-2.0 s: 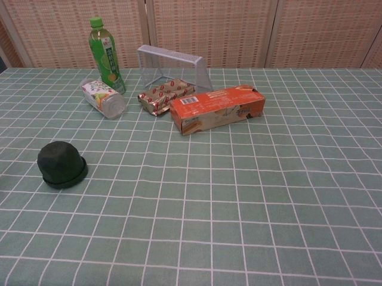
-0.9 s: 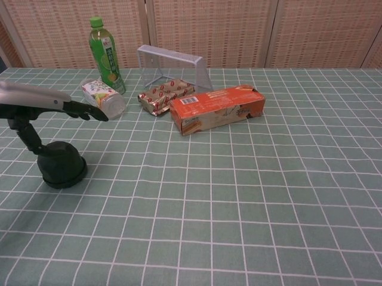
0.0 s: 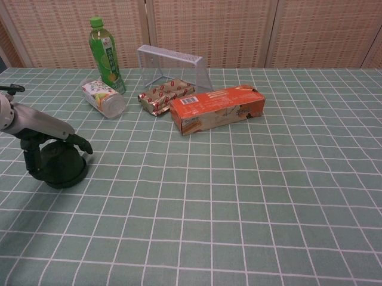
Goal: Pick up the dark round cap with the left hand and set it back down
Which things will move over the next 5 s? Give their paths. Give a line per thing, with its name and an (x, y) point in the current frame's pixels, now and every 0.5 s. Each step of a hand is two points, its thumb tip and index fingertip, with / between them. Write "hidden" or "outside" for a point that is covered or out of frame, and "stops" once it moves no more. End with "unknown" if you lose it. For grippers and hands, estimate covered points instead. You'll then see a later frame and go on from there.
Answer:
dark round cap: (61, 162) (60, 163) (56, 163) (55, 164) (82, 121) (64, 65) (59, 100) (43, 116) (60, 116) (89, 91) (45, 133)
shallow black round dish: (65, 172) (63, 173) (59, 173) (60, 174) (94, 126) (86, 66) (74, 105) (50, 123) (69, 123) (107, 97) (55, 143)
left robot hand: (51, 179)/(91, 153) (50, 178)/(83, 161) (46, 179)/(78, 160) (46, 181)/(79, 157) (78, 136)/(101, 109) (68, 70)/(73, 47) (57, 113)/(80, 87) (35, 131)/(67, 107) (52, 131)/(81, 106) (88, 104)/(109, 75) (39, 147)/(70, 126)

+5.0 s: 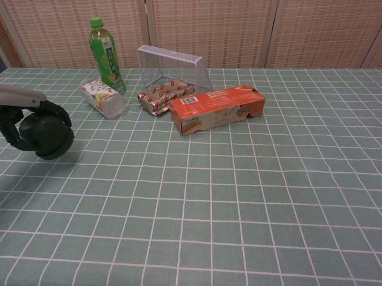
dark round cap: (45, 133) (38, 150) (44, 153) (43, 151) (42, 151) (41, 152) (43, 152) (42, 150) (42, 151) (43, 151) (36, 136)
shallow black round dish: (55, 143) (44, 160) (50, 163) (50, 161) (49, 161) (47, 162) (48, 162) (47, 161) (47, 161) (49, 161) (51, 161)
left robot hand: (39, 147)/(70, 126) (29, 165)/(61, 144) (35, 170)/(75, 140) (34, 168)/(74, 137) (33, 168)/(73, 137) (33, 169)/(73, 138) (37, 168)/(75, 135) (30, 160)/(70, 126) (28, 159)/(58, 135) (28, 157)/(57, 135) (19, 143)/(48, 120)

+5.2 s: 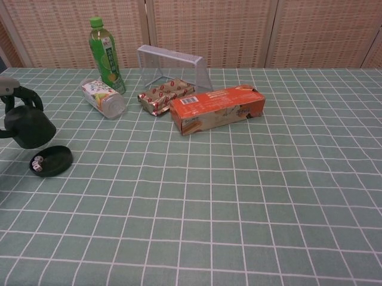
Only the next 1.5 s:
dark round cap: (30, 127) (15, 137) (20, 140) (20, 140)
left robot hand: (13, 133)/(42, 110) (0, 144)/(26, 117) (0, 140)/(33, 106) (0, 132)/(33, 94)

